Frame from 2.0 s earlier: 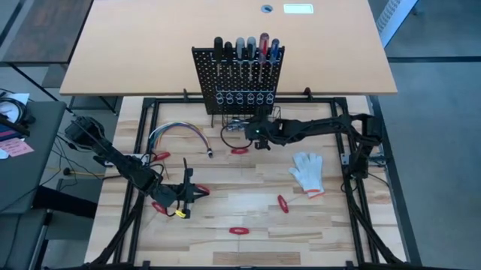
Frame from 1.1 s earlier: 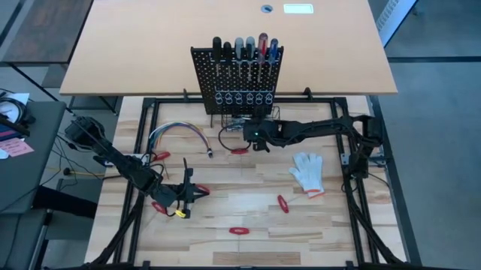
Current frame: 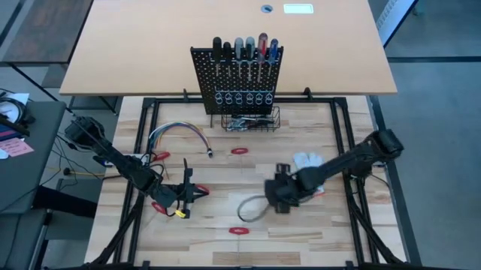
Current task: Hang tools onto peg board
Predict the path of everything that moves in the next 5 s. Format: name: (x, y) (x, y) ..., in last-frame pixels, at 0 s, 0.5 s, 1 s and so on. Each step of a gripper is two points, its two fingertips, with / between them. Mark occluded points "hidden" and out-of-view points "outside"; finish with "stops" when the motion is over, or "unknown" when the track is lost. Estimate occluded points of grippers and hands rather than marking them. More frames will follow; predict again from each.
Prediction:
red T-handle hex key: hidden (286, 202) hidden (247, 169) (247, 169) (247, 169) (246, 169) (245, 169) stops
right gripper: (274, 177)/(287, 177) (285, 195)/(297, 194) (265, 186)/(271, 187) (254, 170)/(257, 172) (255, 170)/(257, 172) (255, 170)/(258, 172) (255, 170)/(258, 173) (254, 171)/(257, 173) (253, 171)/(256, 174) (249, 169)/(252, 173) (246, 166)/(248, 173)

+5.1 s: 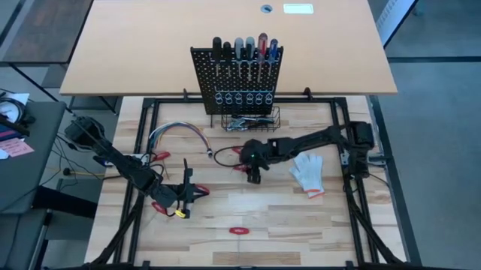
red T-handle hex key: (241, 170) (240, 170) (239, 173) (222, 148) (200, 116) (195, 110) stops
red T-handle hex key: (239, 155) (238, 155) (238, 155) (238, 155) (238, 155) (238, 155) (238, 155) (238, 155) (236, 156) (234, 170) (233, 174)
left gripper: (209, 193)/(209, 194) (209, 193)/(209, 194) (208, 192)/(208, 194) (214, 181)/(215, 188) (222, 168)/(223, 179) (221, 165)/(222, 177) (217, 164)/(219, 176) (216, 164)/(219, 175) (216, 164)/(219, 175) (220, 163)/(223, 173) (228, 168)/(230, 176)
right gripper: (245, 166)/(247, 173) (242, 166)/(244, 171) (242, 168)/(242, 173) (240, 171)/(245, 172) (237, 173)/(251, 171) (239, 166)/(249, 160) (241, 156)/(246, 148) (241, 155)/(245, 147) (240, 156)/(242, 151) (238, 170)/(239, 165) (237, 175)/(238, 169)

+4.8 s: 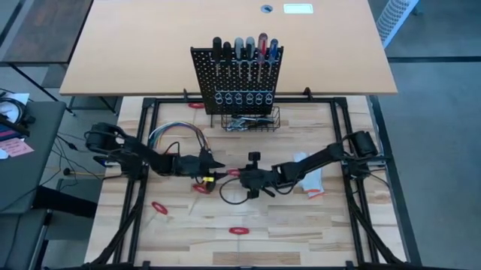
red T-handle hex key: (234, 175) (232, 174) (233, 174) (235, 175) (236, 177) (233, 177) (234, 172) (239, 160) (249, 138) (266, 100) (268, 93)
left gripper: (225, 166)/(228, 174) (232, 170)/(234, 179) (233, 172)/(235, 178) (235, 175)/(236, 179) (236, 177)/(236, 180) (234, 176)/(234, 180) (233, 175)/(233, 180) (233, 175)/(233, 183) (233, 176)/(233, 186) stops
right gripper: (238, 175)/(238, 170) (237, 175)/(238, 169) (237, 176)/(238, 169) (241, 178)/(243, 167) (243, 179)/(242, 167) (237, 181)/(236, 169) (235, 176)/(235, 167) (240, 163)/(240, 157) (251, 142)/(253, 138) (268, 104)/(272, 100) (271, 97)/(274, 93)

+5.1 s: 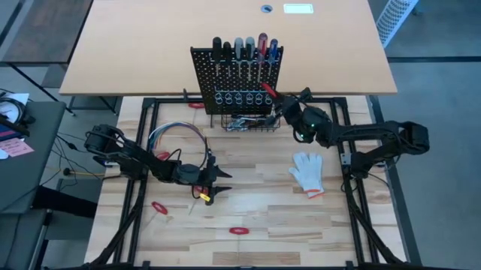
red T-handle hex key: (239, 235) (239, 235) (239, 235) (239, 235) (239, 235) (239, 235) (239, 235) (238, 233) (239, 230) (239, 210) (237, 196)
left gripper: (232, 177)/(232, 187) (232, 177)/(232, 187) (232, 177)/(232, 187) (232, 181)/(231, 192) (226, 200)/(223, 212) (225, 218)/(219, 229) (234, 226)/(229, 236) (240, 223)/(236, 234) (243, 224)/(240, 230) (243, 206)/(242, 209) (238, 192)/(239, 196)
right gripper: (271, 97)/(274, 93) (272, 97)/(275, 93) (271, 99)/(274, 95) (268, 104)/(275, 94) (259, 175)/(261, 163) (251, 232)/(249, 218) (247, 237)/(244, 222) (247, 241)/(245, 226) (248, 238)/(247, 223) (245, 222)/(246, 208) (240, 204)/(241, 193)

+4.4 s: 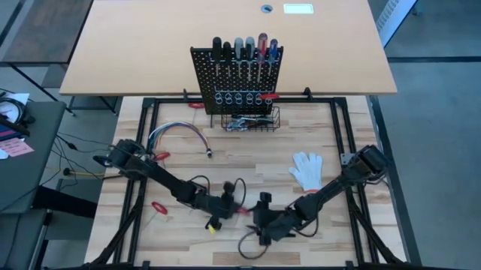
red T-handle hex key: (240, 213) (238, 199) (236, 185) (241, 168) (258, 145) (258, 116) (258, 94) (260, 93) (261, 93) (259, 97) (258, 99)
left gripper: (244, 208)/(243, 212) (239, 195)/(239, 198) (234, 181)/(236, 185) (226, 170)/(229, 175) (216, 162)/(218, 171) (218, 164)/(220, 173) (220, 165)/(221, 175) (220, 165)/(221, 175) (220, 165)/(221, 175) (220, 166)/(221, 176) (211, 172)/(211, 182)
right gripper: (247, 226)/(247, 211) (241, 208)/(242, 196) (236, 190)/(237, 182) (241, 170)/(242, 165) (261, 149)/(263, 144) (262, 122)/(265, 117) (262, 100)/(266, 95) (264, 99)/(267, 93) (265, 97)/(268, 93) (264, 101)/(268, 95) (258, 125)/(262, 118)

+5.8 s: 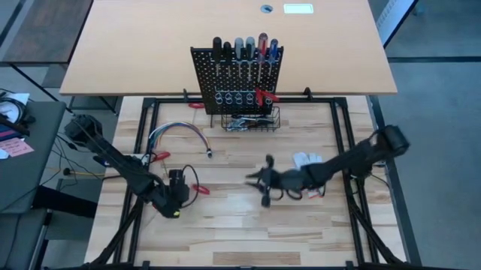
red T-handle hex key: (198, 194) (201, 193) (203, 193) (207, 191) (216, 183) (220, 195) (207, 220) (204, 219) (203, 218) (208, 216) (214, 212)
left gripper: (186, 187)/(186, 198) (193, 186)/(192, 195) (199, 185)/(198, 192) (206, 183)/(204, 187) (213, 176)/(213, 181) (221, 180)/(221, 184) (219, 185)/(219, 188) (207, 204)/(205, 213) (206, 206)/(203, 218) stops
right gripper: (245, 184)/(246, 176) (241, 190)/(241, 182) (236, 196)/(237, 189) (233, 198)/(234, 191) (231, 190)/(233, 182) (228, 192)/(229, 180) (228, 200)/(229, 187) (231, 211)/(230, 199) (220, 220)/(219, 208) (220, 217)/(220, 208) (224, 212)/(224, 207)

